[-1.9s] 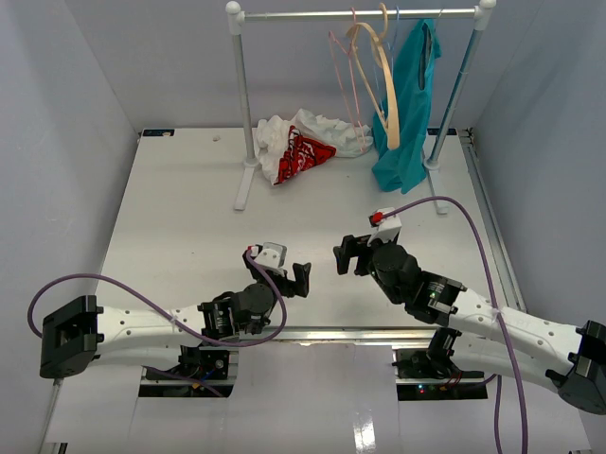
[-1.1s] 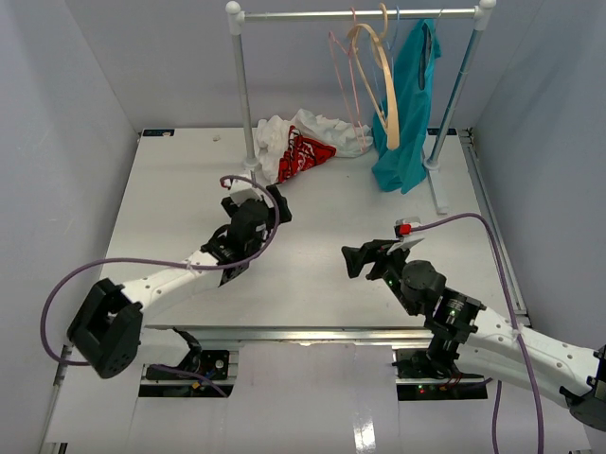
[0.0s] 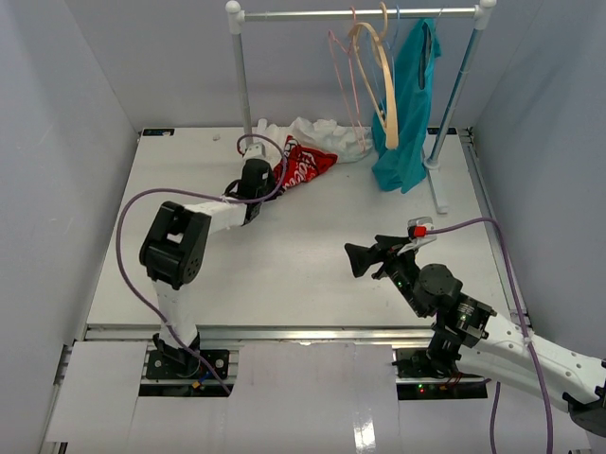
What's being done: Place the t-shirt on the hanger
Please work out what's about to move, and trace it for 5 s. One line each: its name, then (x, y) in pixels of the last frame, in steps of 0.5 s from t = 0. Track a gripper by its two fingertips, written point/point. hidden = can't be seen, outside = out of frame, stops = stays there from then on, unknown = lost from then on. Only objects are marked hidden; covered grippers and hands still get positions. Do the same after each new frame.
white Coca-Cola t-shirt: (308, 151) (309, 184) (311, 215) (309, 216) (316, 223) (316, 236) (312, 247) (316, 251) (323, 253) (323, 254) (313, 256)
robot's left gripper: (276, 186)/(276, 186) (287, 218)/(311, 220) (256, 234)/(279, 231) (248, 241)/(262, 238) (258, 238)/(258, 238) (243, 234)/(243, 234) (239, 235)/(246, 232) (238, 237)/(252, 230) (239, 243)/(257, 235) (250, 244)/(250, 244) (239, 229)/(239, 229)
robot's right gripper: (346, 244)/(375, 236) (340, 248)/(369, 239) (318, 254)/(343, 244) (305, 231)/(327, 223) (339, 227)/(339, 227) (381, 253)/(388, 255) (343, 229)/(367, 227) (326, 218)/(328, 218) (396, 237)/(411, 241) (378, 246)/(402, 248) (333, 241)/(353, 236)

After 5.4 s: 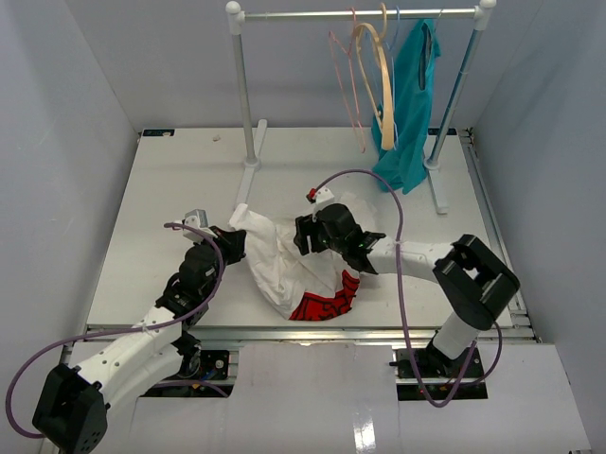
white Coca-Cola t-shirt: (306, 258) (308, 258) (316, 256) (312, 248) (294, 229) (295, 238) (324, 269) (334, 282) (329, 281) (332, 282) (342, 286)
robot's left gripper: (243, 230)/(243, 230) (241, 231)/(241, 231) (232, 232)/(232, 232) (224, 237)/(224, 237) (186, 192)/(186, 192) (219, 183)/(219, 183) (321, 237)/(321, 237) (295, 231)/(321, 235) (209, 251)/(227, 240) (204, 259)/(221, 246) (221, 258)/(242, 249)
robot's right gripper: (294, 240)/(313, 231) (306, 232)/(306, 232) (399, 245)/(399, 245) (427, 243)/(427, 243) (431, 171)/(431, 171) (417, 220)/(417, 220) (416, 241)/(424, 243) (384, 214)/(401, 213) (281, 209)/(298, 202) (259, 243)/(275, 236) (294, 230)/(295, 230)

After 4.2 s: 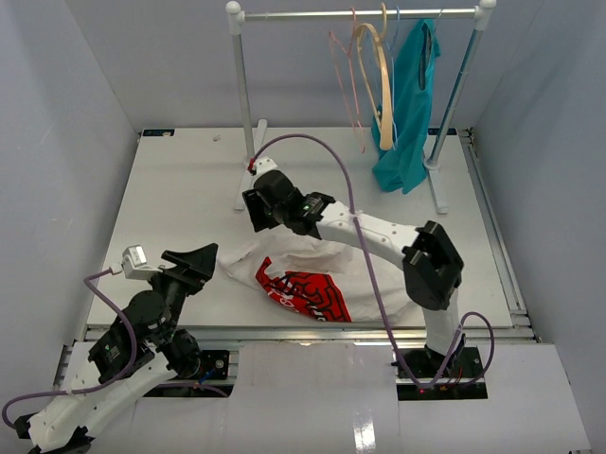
white Coca-Cola t-shirt: (327, 280) (336, 284) (346, 288) stops
robot's left gripper: (201, 256)/(215, 244) (209, 261)/(226, 249) (231, 261)/(254, 254) (252, 240)/(275, 234) (263, 228)/(282, 226) (269, 231)/(284, 230) (279, 227)/(279, 227) (267, 241)/(267, 241) (262, 239)/(262, 239) (269, 241)/(269, 241) (270, 240)/(270, 240)
robot's right gripper: (253, 219)/(271, 211) (273, 243)/(274, 242) (310, 217)/(310, 217) (325, 229)/(326, 229) (320, 233)/(320, 233) (319, 233)/(319, 233) (323, 237)/(324, 237) (329, 226)/(346, 223) (310, 181)/(337, 172) (379, 96)/(411, 95) (345, 114)/(371, 108)

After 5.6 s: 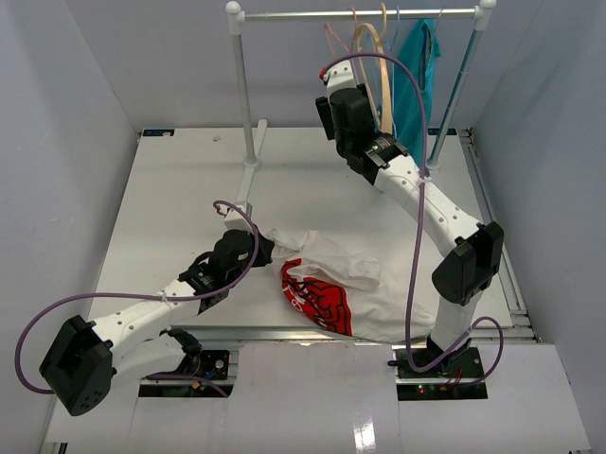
pink wire hanger: (348, 72) (346, 73) (345, 70) (345, 73) (347, 72) (345, 69) (344, 66) (339, 95) (336, 192) (340, 245) (336, 263)
robot's right gripper: (337, 117)/(360, 110) (336, 122)/(357, 114) (336, 101)/(360, 92) (352, 95)/(377, 87) (349, 110)/(372, 102) (357, 111)/(358, 111) (356, 102)/(356, 102) (362, 142)/(362, 142) (357, 247)/(357, 247) (369, 281)/(369, 281) (365, 295)/(365, 295)

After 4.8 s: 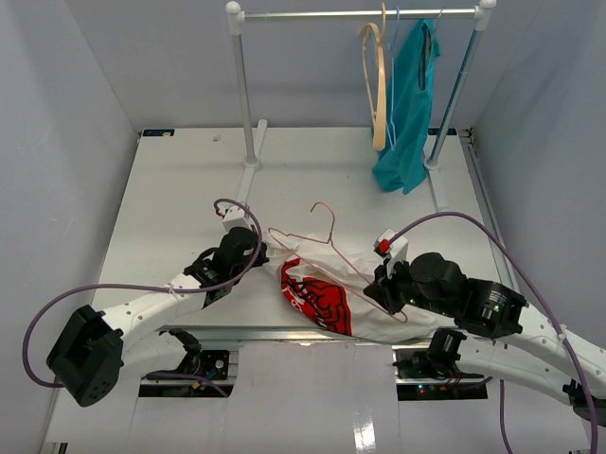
white Coca-Cola t-shirt: (347, 289) (347, 289) (347, 289) (346, 289) (329, 282) (299, 267) (288, 250) (289, 249) (292, 255) (288, 262) (279, 268)
pink wire hanger: (333, 261) (338, 264) (335, 268) (319, 253) (308, 241) (302, 226) (301, 217) (309, 224) (314, 236) (305, 251) (298, 261)
robot's left gripper: (264, 245)/(264, 245) (265, 244)/(265, 244) (264, 244)/(264, 244) (276, 237)/(276, 237) (288, 225)/(288, 225) (299, 218)/(299, 218) (304, 219)/(315, 224) (295, 242)/(305, 255) (289, 198)/(298, 217) (292, 221)/(294, 244) (299, 243)/(298, 255)
robot's right gripper: (364, 290)/(364, 290) (369, 294)/(369, 294) (365, 296)/(365, 296) (350, 281)/(350, 281) (330, 268)/(330, 268) (321, 257)/(321, 257) (320, 249)/(320, 249) (334, 261)/(334, 261) (336, 269)/(336, 269) (333, 284)/(333, 283) (330, 289)/(330, 289)

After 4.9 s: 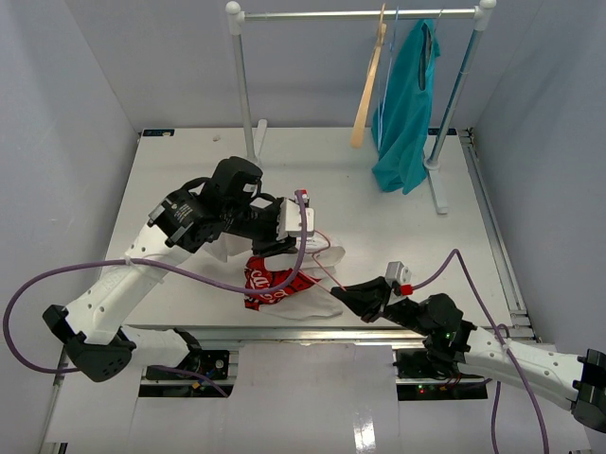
white Coca-Cola t-shirt: (282, 265) (271, 278) (271, 277) (272, 282) (273, 283) (273, 283) (273, 286) (283, 278) (291, 271) (294, 272) (296, 280)
pink wire hanger: (299, 259) (294, 266) (293, 264) (287, 245) (284, 237) (283, 234) (283, 241) (288, 245) (293, 247) (300, 248) (308, 256)
robot's left gripper: (299, 236)/(298, 252) (292, 262)/(291, 264) (285, 254)/(286, 256) (275, 237)/(277, 239) (273, 236)/(275, 238) (271, 234)/(273, 236) (270, 245)/(271, 246) (272, 250)/(273, 252) (275, 250)/(276, 252) (290, 250)/(291, 252) (298, 260)/(298, 262)
robot's right gripper: (330, 289)/(330, 289) (329, 290)/(329, 290) (341, 250)/(358, 234) (341, 243)/(357, 236) (326, 251)/(339, 247) (323, 259)/(325, 258) (344, 235)/(344, 235) (365, 215)/(365, 215) (370, 206)/(370, 206) (329, 225)/(330, 224) (312, 255)/(316, 240)

